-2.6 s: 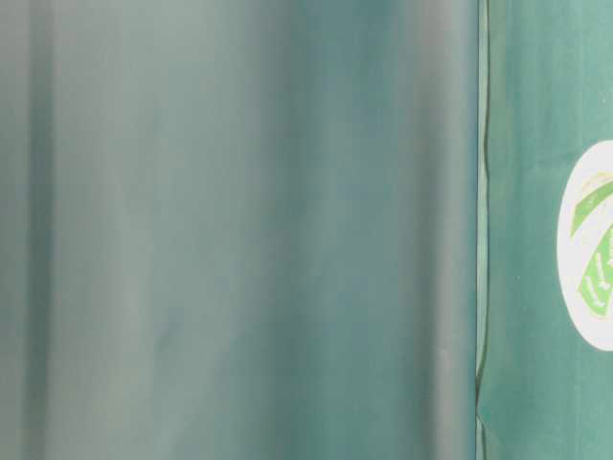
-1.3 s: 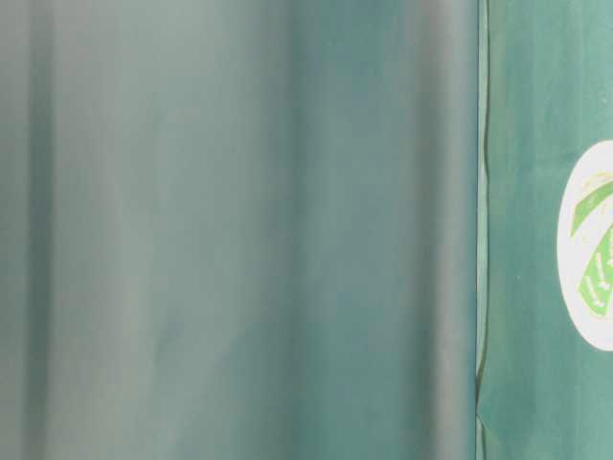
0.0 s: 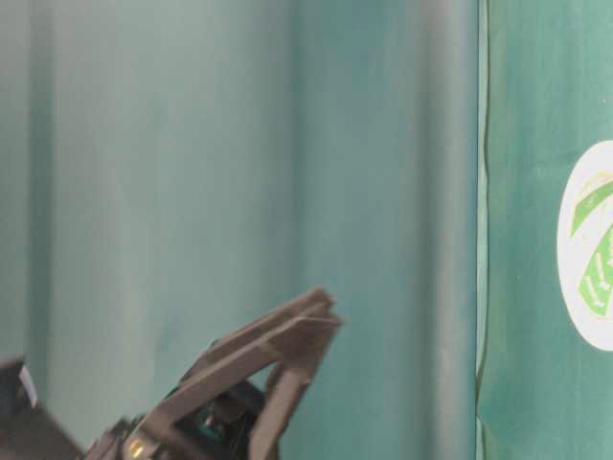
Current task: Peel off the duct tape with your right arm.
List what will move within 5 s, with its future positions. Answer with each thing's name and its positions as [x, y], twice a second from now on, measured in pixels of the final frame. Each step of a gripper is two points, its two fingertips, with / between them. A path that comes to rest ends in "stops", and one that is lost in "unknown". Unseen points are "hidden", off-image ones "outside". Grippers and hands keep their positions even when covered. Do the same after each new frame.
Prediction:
white duct tape roll: [594, 245] [594, 245] [594, 245] [594, 245] [594, 245] [594, 245] [588, 252] [527, 246] [448, 231] [433, 226] [431, 227]
left gripper: [342, 322]/[332, 298] [442, 305]/[409, 277] [549, 285]/[503, 261] [611, 268]/[588, 249] outside outside [611, 270]/[611, 261] [569, 253]/[561, 247] [506, 229]/[489, 227] [491, 225]/[475, 223] [490, 226]/[474, 224]
right gripper: outside outside outside outside outside outside outside outside [367, 39]/[348, 44] [408, 93]/[374, 114] [415, 126]/[377, 123]

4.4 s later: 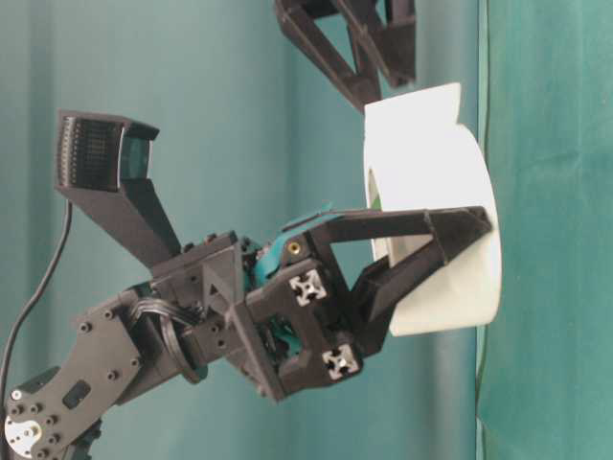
white duct tape roll: [433, 226] [432, 227] [428, 226] [427, 228] [430, 230] [430, 230] [430, 234] [429, 227] [413, 213] [371, 165] [319, 124]
left gripper: [491, 224]/[475, 222] [491, 226]/[475, 224] [487, 226]/[471, 224] [485, 226]/[469, 224] [488, 230]/[472, 228] [488, 230]/[472, 228] [500, 245]/[471, 236] [525, 312]/[483, 277] [524, 312]/[482, 276] [498, 269]/[449, 236] [449, 221]/[396, 193]
right gripper: [406, 84]/[374, 111] [415, 125]/[377, 123] [414, 126]/[382, 122] [409, 126]/[400, 121] [408, 126]/[400, 121] [408, 126]/[400, 122] [401, 124]/[395, 120] [382, 120]/[378, 117] [357, 132]/[353, 129] [378, 157]/[374, 154] [400, 181]/[396, 178]

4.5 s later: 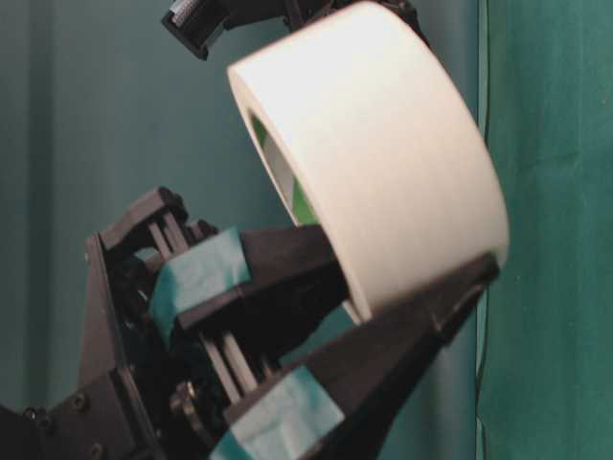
white duct tape roll: [370, 163] [317, 122] [264, 82] [210, 79] [183, 86] [109, 128] [89, 167] [232, 219] [356, 264] [467, 306] [538, 333]
left gripper: [497, 267]/[448, 235] [447, 220]/[394, 192] [398, 172]/[340, 149] [347, 154]/[293, 134] [319, 162]/[262, 145] [194, 173]/[144, 166] [143, 191]/[100, 186] [332, 325]/[281, 303] [457, 391]/[413, 369] [556, 435]/[521, 418] [611, 458]/[589, 448]
right gripper: [378, 158]/[374, 155] [401, 182]/[397, 179] [423, 206]/[419, 203] [427, 208]/[423, 205] [436, 207]/[432, 204] [424, 211]/[420, 208] [422, 212]/[418, 208] [442, 192]/[437, 189] [448, 184]/[443, 181] [451, 181]/[446, 178] [453, 168]/[445, 164]

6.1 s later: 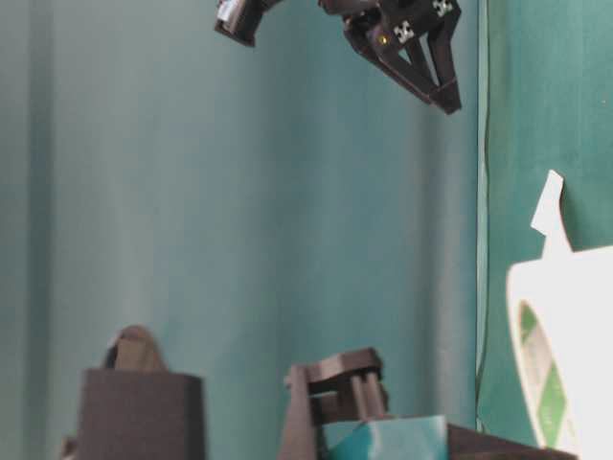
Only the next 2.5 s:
white duct tape roll: [569, 345] [590, 335] [595, 326] [591, 308] [583, 247] [578, 201]
left gripper: [611, 458]/[611, 458] [611, 458]/[611, 450] [611, 458]/[611, 428] [611, 450]/[611, 403] [611, 448]/[611, 390] [596, 458]/[578, 397]
right gripper: [455, 113]/[433, 103] [422, 88]/[401, 81] [390, 64]/[370, 60] [378, 54]/[359, 51] [378, 53]/[360, 50] [374, 51]/[356, 49]

